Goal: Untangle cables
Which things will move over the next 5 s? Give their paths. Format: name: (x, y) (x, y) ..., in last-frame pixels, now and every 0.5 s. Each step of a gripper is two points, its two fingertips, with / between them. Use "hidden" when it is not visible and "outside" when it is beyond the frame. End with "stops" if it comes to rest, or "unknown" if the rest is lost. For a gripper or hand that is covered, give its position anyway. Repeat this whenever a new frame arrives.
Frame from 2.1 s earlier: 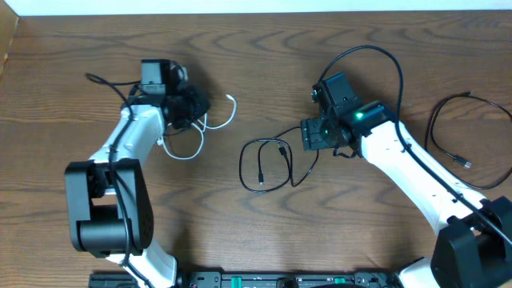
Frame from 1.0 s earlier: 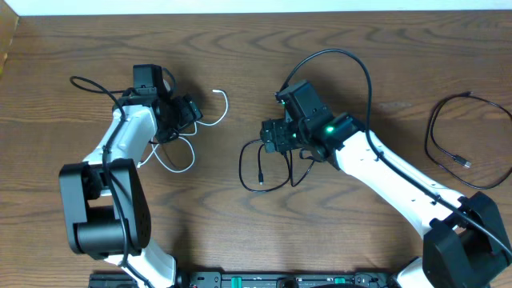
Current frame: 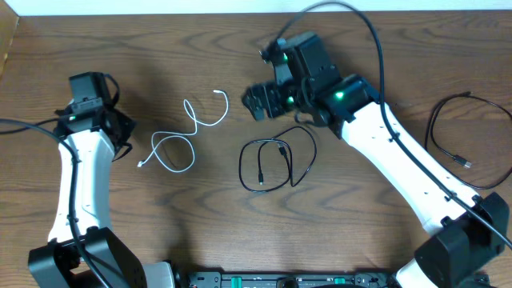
white USB cable: (183, 134) (182, 134) (182, 134) (182, 134) (182, 134) (182, 136) (191, 137) (213, 124) (262, 112) (334, 121) (402, 129)
robot's left gripper: (113, 140)/(114, 138) (138, 147)/(139, 145) (165, 131)/(166, 130) (165, 130)/(166, 128) (165, 130)/(166, 128) (165, 130)/(166, 128) (166, 126)/(171, 120) (152, 134)/(170, 113) stops
robot's right gripper: (240, 96)/(273, 84) (201, 106)/(226, 85) (192, 119)/(209, 103) (192, 135)/(203, 123) (190, 144)/(201, 131) (184, 143)/(196, 129) (196, 139)/(196, 139) (217, 118)/(217, 118) (264, 96)/(264, 96) (343, 111)/(343, 111) (413, 121)/(413, 121)

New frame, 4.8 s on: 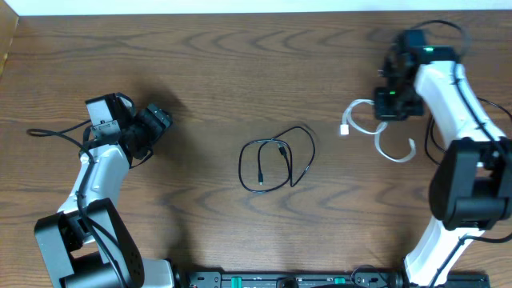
white USB cable: (379, 129) (426, 132) (458, 139) (462, 145) stops
black USB cable: (278, 159) (278, 159) (278, 159) (278, 159) (278, 159) (278, 159) (278, 159) (278, 159) (278, 159) (272, 160) (265, 165)
robot's right gripper: (387, 118)/(387, 118) (444, 127)/(444, 127) (447, 121)/(468, 143) (423, 114)/(444, 148) (407, 114)/(420, 137) (353, 115)/(353, 115) (293, 121)/(313, 128) (268, 136)/(288, 138) (308, 124)/(318, 125) (293, 142)/(297, 142) (251, 154)/(255, 154)

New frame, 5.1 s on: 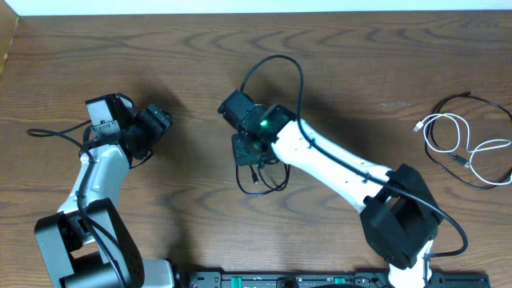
black USB cable: (263, 166) (267, 166) (271, 166) (273, 166) (274, 166) (274, 166) (274, 166) (279, 165) (290, 163) (292, 162) (294, 158)
robot's right gripper: (248, 154)/(251, 154) (234, 156)/(234, 156) (238, 164)/(250, 162) (221, 158)/(255, 144) (271, 143)/(289, 138) (289, 158)/(305, 155) (291, 159)/(306, 156) (294, 169)/(306, 164) (312, 158)/(321, 155) (306, 153)/(317, 148) (316, 151)/(316, 151)

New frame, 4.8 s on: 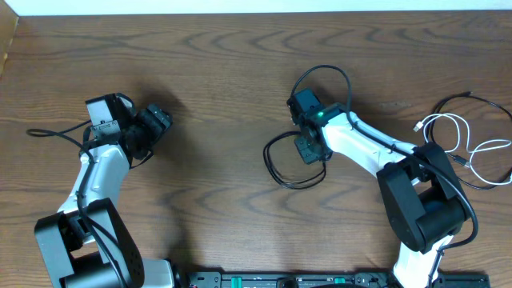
black USB cable: (294, 160) (294, 156) (309, 146) (310, 148) (311, 150) (319, 149) (352, 137) (385, 124) (421, 129) (426, 126) (431, 105)
robot's right gripper: (316, 150)/(316, 150) (316, 132)/(316, 132) (356, 103)/(356, 103) (326, 128)/(336, 126) (322, 147)/(337, 142) (333, 146)/(333, 146) (345, 134)/(345, 134) (399, 112)/(399, 112) (450, 122)/(450, 122) (448, 118)/(448, 118) (446, 95)/(446, 95)

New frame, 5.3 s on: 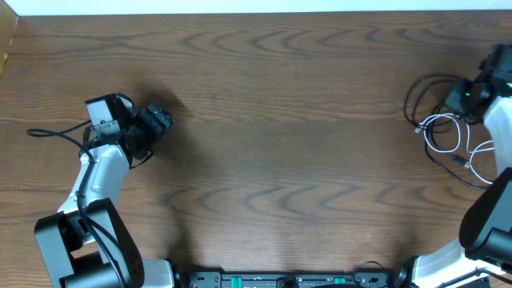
black USB cable: (438, 103) (457, 122) (457, 131) (457, 140) (457, 145) stops
robot's left gripper: (151, 137)/(170, 115) (151, 137)/(170, 115) (151, 137)/(170, 115) (151, 137)/(170, 115) (151, 137)/(170, 115) (151, 137)/(170, 115) (151, 137)/(170, 115) (163, 135)/(184, 114) (174, 133)/(197, 114) (181, 133)/(206, 115) (188, 137)/(218, 125)
robot's right gripper: (466, 104)/(466, 104) (489, 123)/(489, 123) (496, 142)/(496, 142) (486, 160)/(486, 160) (479, 170)/(479, 170) (475, 167)/(481, 174) (441, 144)/(449, 152) (387, 127)/(399, 134) (353, 120)/(379, 130) (354, 115)/(387, 122) (355, 113)/(388, 118)

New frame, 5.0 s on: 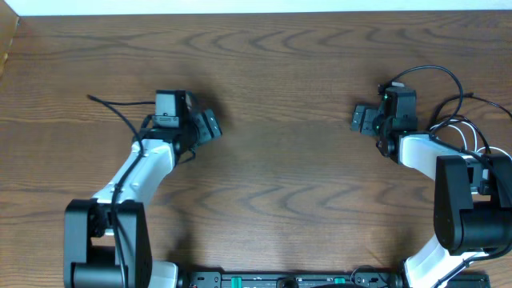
robot's left gripper: (188, 137)/(218, 125) (192, 150)/(225, 146) (190, 156)/(224, 152) stops
robot's right gripper: (355, 113)/(388, 118) (355, 137)/(391, 141) (356, 142)/(392, 146) (357, 126)/(394, 130) (357, 126)/(394, 130) (355, 124)/(391, 128) (353, 126)/(388, 130) (351, 119)/(385, 125) stops

